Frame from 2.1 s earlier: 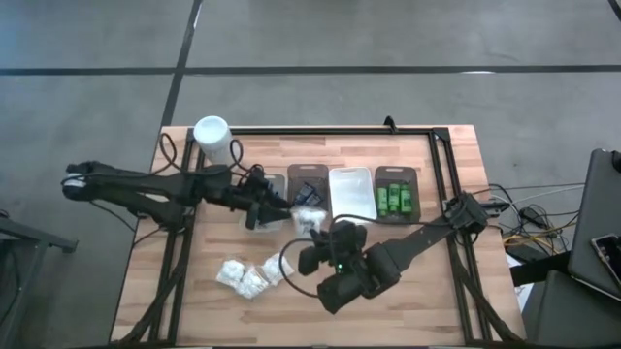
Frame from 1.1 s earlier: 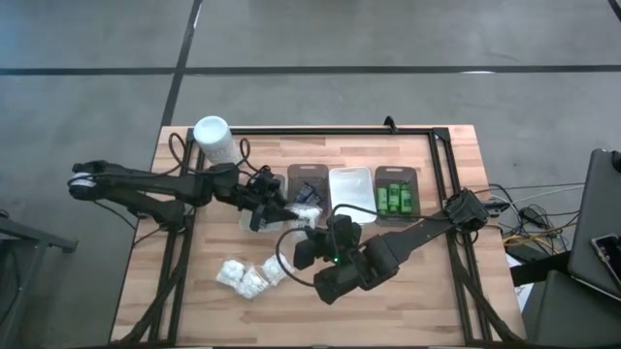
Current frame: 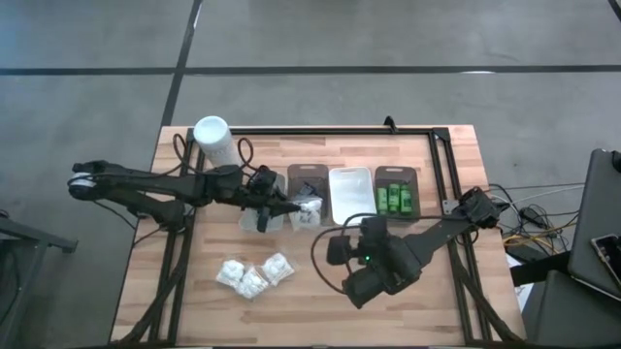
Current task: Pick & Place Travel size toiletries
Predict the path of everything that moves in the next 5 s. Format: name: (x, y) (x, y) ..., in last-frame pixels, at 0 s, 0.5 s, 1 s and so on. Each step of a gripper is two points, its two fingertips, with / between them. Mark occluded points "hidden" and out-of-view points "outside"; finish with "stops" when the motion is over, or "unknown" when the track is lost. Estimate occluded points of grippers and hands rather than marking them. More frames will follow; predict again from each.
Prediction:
clear bag of white toiletries: (306, 212) (343, 186) (344, 182) stops
clear bag of white toiletries: (231, 273) (231, 273) (231, 273) (231, 273) (231, 273) (231, 273) (229, 276) (227, 280) (238, 272) (271, 248) (323, 174)
robot's left gripper: (300, 204)/(300, 206) (336, 180)/(336, 181) (352, 168)/(352, 169) (343, 166)/(346, 172) (326, 166)/(329, 178) (258, 221)/(259, 232) (233, 249)/(232, 261) (235, 261)/(232, 271) (234, 269)/(233, 270) (259, 241)/(259, 241) (308, 171)/(308, 171)
robot's right gripper: (339, 238)/(358, 238) (351, 238)/(367, 237) (363, 234)/(381, 234) (363, 230)/(383, 229) (361, 228)/(383, 227) (353, 224)/(374, 222) (340, 231)/(362, 229) (337, 235)/(358, 233) (337, 235)/(359, 233) (338, 221)/(357, 218) (347, 196)/(365, 194)

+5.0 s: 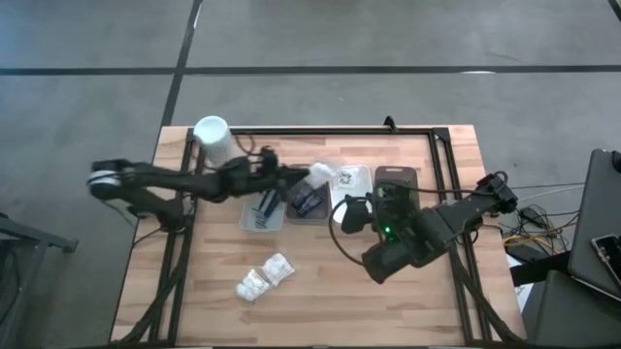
clear bag of white toiletries: (323, 174) (353, 182) (354, 188) (351, 192) stops
clear bag of white toiletries: (252, 284) (252, 284) (252, 284) (252, 284) (252, 284) (252, 284) (254, 285) (260, 274) stops
clear bag of white toiletries: (278, 269) (278, 269) (278, 269) (278, 269) (278, 269) (278, 269) (278, 269) (288, 266) stops
robot's left gripper: (308, 171)/(308, 171) (345, 174)/(345, 174) (345, 181)/(346, 182) (331, 177)/(338, 187) (257, 244)/(251, 257) (234, 272)/(227, 286) (245, 280)/(238, 293) (256, 257)/(251, 263) (233, 254)/(240, 261) (238, 259)/(245, 259) (251, 260)/(257, 262)
robot's right gripper: (347, 196)/(365, 194) (346, 199)/(367, 197) (347, 203)/(367, 200) (346, 205)/(368, 200) (348, 220)/(370, 215) (346, 229)/(370, 223) stops

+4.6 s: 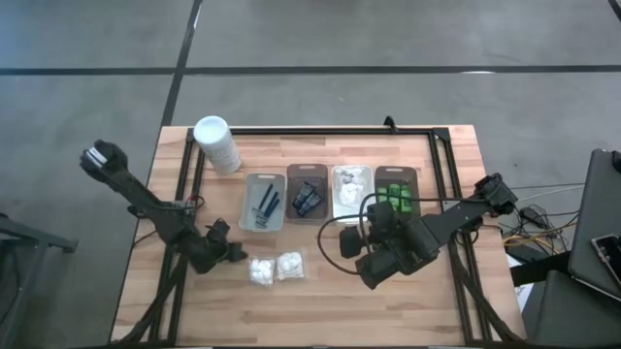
clear bag of white toiletries: (261, 270) (262, 273) (265, 267) (295, 226) (340, 206) (349, 201) (345, 199) stops
clear bag of white toiletries: (291, 266) (291, 266) (298, 266) (302, 263) (302, 263) (302, 263) (302, 263) (302, 263) (302, 263) (304, 268) (306, 275)
robot's left gripper: (240, 257)/(247, 257) (253, 263)/(259, 265) (262, 266)/(263, 267) (290, 200)/(290, 200) (346, 189)/(347, 190) (354, 188)/(355, 191) (340, 183)/(344, 195) (296, 244)/(290, 256) (294, 256)/(288, 266) (301, 274)/(297, 284) (296, 262)/(291, 272)
robot's right gripper: (346, 229)/(370, 222) (347, 229)/(370, 223) (346, 230)/(370, 223) (342, 212)/(365, 206) (342, 203)/(365, 196) (342, 205)/(365, 198) (343, 207)/(366, 200) (338, 230)/(362, 221) (317, 250)/(340, 244) (312, 254)/(334, 248) (323, 289)/(344, 289)

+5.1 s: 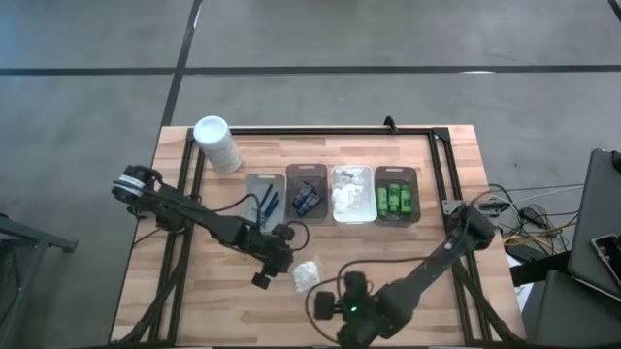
clear bag of white toiletries: (307, 276) (306, 276) (303, 278) (300, 279) (298, 280) (296, 280) (337, 219) (354, 206) stops
robot's left gripper: (294, 262)/(289, 272) (290, 275)/(285, 284) (291, 284)/(285, 293) (289, 282)/(283, 291) (289, 281)/(283, 290) (288, 272)/(284, 282) (280, 238)/(278, 250) (268, 219)/(268, 231) (270, 217)/(271, 229) (271, 206)/(273, 218) (271, 205)/(273, 217)
robot's right gripper: (317, 297)/(338, 299) (313, 293)/(334, 295) (311, 282)/(330, 285) (304, 274)/(322, 275) (302, 277)/(312, 277) (308, 278)/(308, 278) (332, 235)/(333, 235) (354, 197)/(354, 197) (354, 200)/(355, 200) (358, 201)/(360, 200) (353, 208)/(363, 203)

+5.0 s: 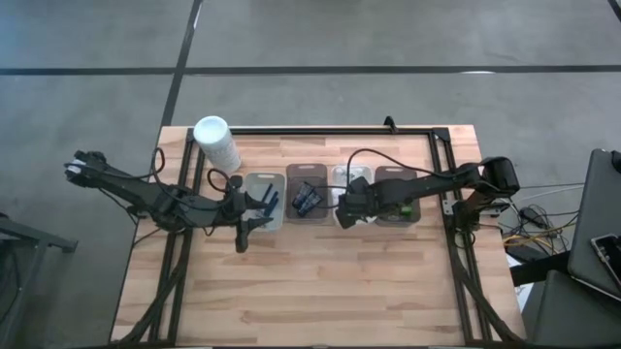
robot's right gripper: (353, 207)/(362, 203) (347, 201)/(362, 192) (346, 213)/(359, 206) (351, 215)/(364, 203) (338, 200)/(350, 188) (350, 202)/(358, 194) (329, 196)/(338, 188) (342, 200)/(350, 190) (345, 203)/(353, 192) (339, 199)/(352, 185) (326, 221)/(332, 199)

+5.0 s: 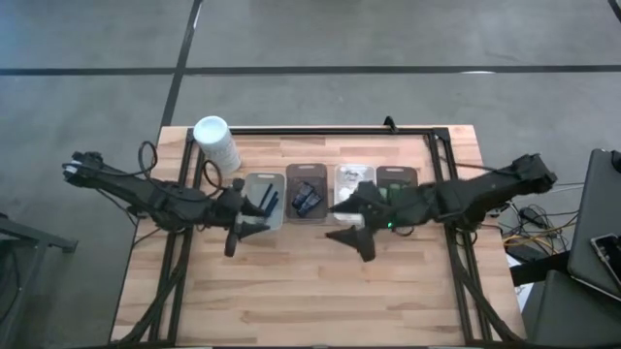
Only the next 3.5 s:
robot's left gripper: (270, 214)/(270, 225) (262, 210)/(257, 221) (240, 197)/(236, 207) (242, 190)/(240, 198) (247, 198)/(247, 206) stops
robot's right gripper: (325, 227)/(330, 205) (329, 253)/(322, 236) (376, 227)/(368, 209) (394, 226)/(386, 207) (389, 207)/(389, 190) stops

